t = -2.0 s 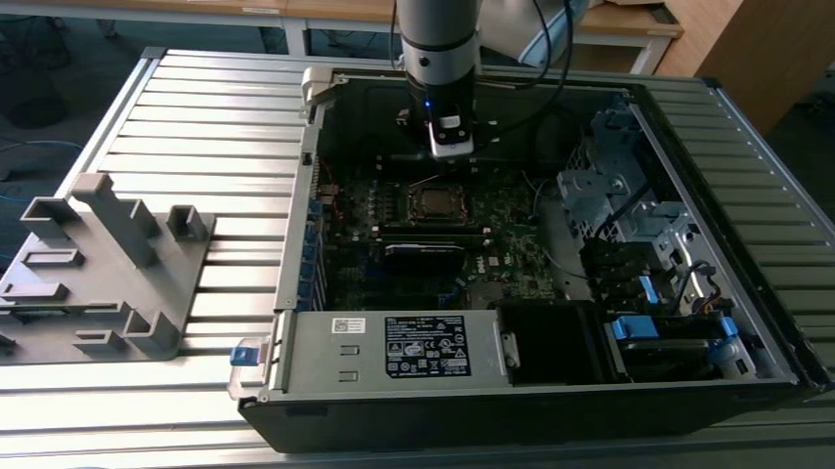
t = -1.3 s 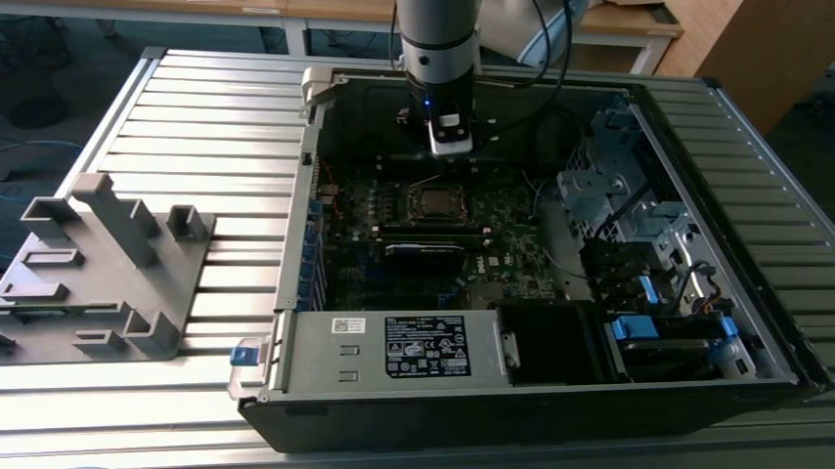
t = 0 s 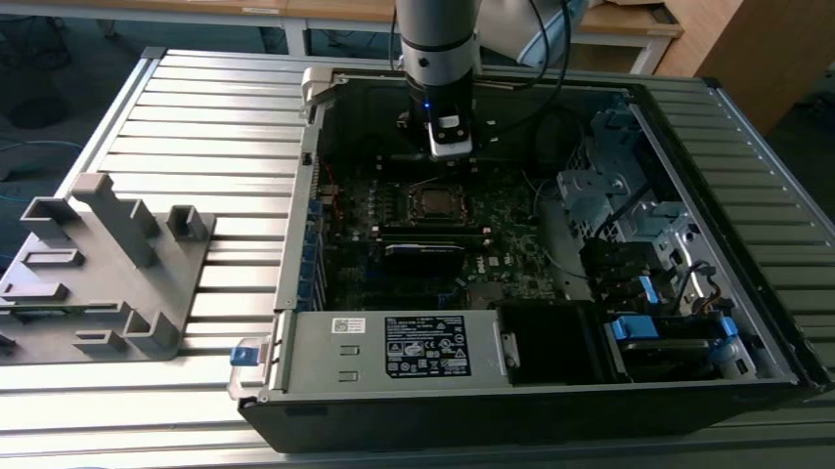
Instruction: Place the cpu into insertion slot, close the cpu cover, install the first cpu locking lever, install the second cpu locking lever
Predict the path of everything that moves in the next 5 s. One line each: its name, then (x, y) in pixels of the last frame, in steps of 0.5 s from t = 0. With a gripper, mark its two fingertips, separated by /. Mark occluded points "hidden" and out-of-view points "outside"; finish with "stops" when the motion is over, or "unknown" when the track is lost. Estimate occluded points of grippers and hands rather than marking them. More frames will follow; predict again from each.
gripper: (445, 175)/(445, 175) (445, 174)/(445, 174) (445, 175)/(445, 175) (445, 176)/(445, 176) (445, 176)/(445, 176) (445, 177)/(445, 177) (445, 177)/(445, 177) (445, 177)/(445, 177) (445, 176)/(445, 176) (446, 166)/(445, 166) (447, 156)/(447, 156)

